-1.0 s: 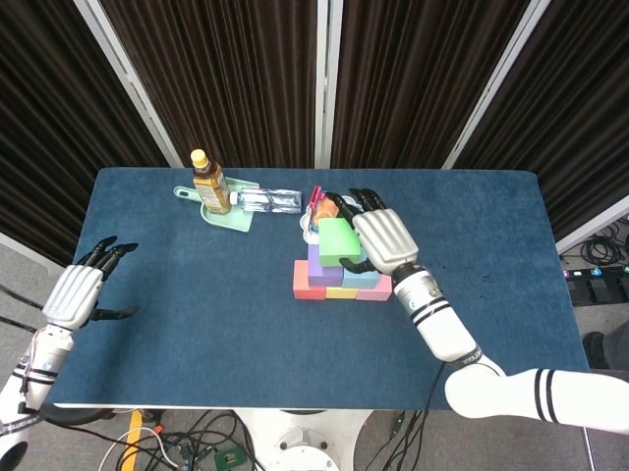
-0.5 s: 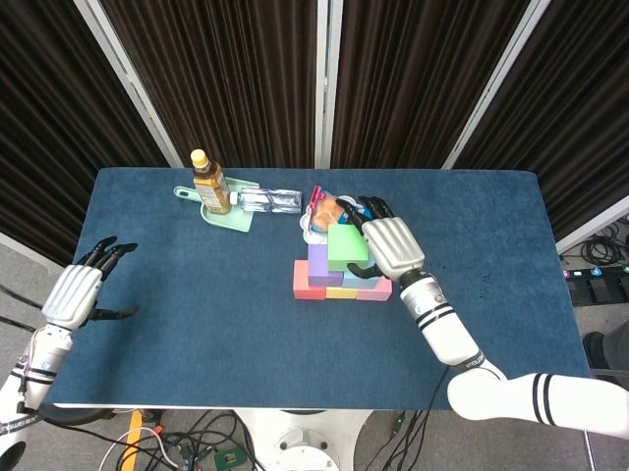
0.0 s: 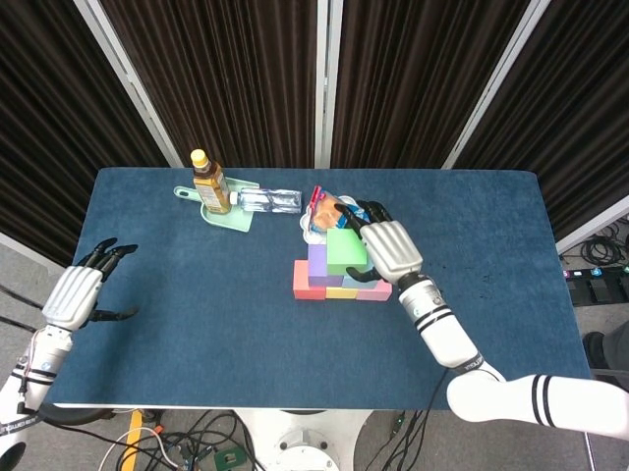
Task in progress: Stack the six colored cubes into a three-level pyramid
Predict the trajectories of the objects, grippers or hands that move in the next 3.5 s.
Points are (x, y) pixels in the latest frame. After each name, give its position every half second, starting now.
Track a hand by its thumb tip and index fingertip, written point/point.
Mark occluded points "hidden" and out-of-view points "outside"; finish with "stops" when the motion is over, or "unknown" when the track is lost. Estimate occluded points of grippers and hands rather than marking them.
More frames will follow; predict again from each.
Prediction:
left robot hand: (138, 310)/(138, 246) (136, 310)/(135, 246) (134, 310)/(133, 247) (133, 311)/(131, 248) (133, 312)/(132, 248) (133, 311)/(131, 247) (128, 307)/(125, 243) (121, 313)/(120, 251)
right robot hand: (347, 269)/(334, 204) (346, 270)/(335, 205) (346, 271)/(335, 206) (346, 277)/(333, 211) (349, 287)/(334, 216) (377, 284)/(363, 208) (455, 292)/(453, 214) (517, 324)/(526, 251)

